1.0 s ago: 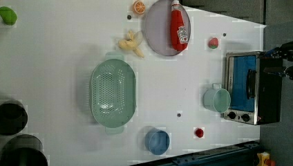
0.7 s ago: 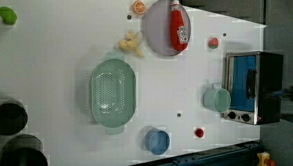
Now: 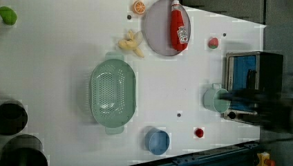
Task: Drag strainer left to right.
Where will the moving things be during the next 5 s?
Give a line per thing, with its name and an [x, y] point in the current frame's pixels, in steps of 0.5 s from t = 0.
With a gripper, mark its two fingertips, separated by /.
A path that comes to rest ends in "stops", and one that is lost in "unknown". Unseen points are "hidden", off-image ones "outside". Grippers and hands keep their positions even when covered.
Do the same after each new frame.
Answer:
green oval strainer: [114, 93] [114, 93] [114, 93] [114, 94] [115, 94] [128, 93] [140, 90] [160, 92] [174, 91] [186, 90] [195, 89]
black robot gripper: [218, 97]/[239, 118] [136, 106]/[153, 127] [123, 96]/[132, 121] [121, 92]/[128, 116] [119, 89]/[124, 110] [131, 86]/[134, 108] [145, 80]/[146, 101] [161, 83]/[162, 103] [173, 82]/[175, 101] [184, 81]/[186, 99] [193, 81]/[195, 99]

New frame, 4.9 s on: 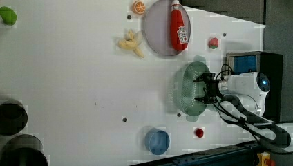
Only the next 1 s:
black robot gripper: [193, 81]/[194, 99] [194, 83]/[198, 101] [219, 79]/[225, 100]

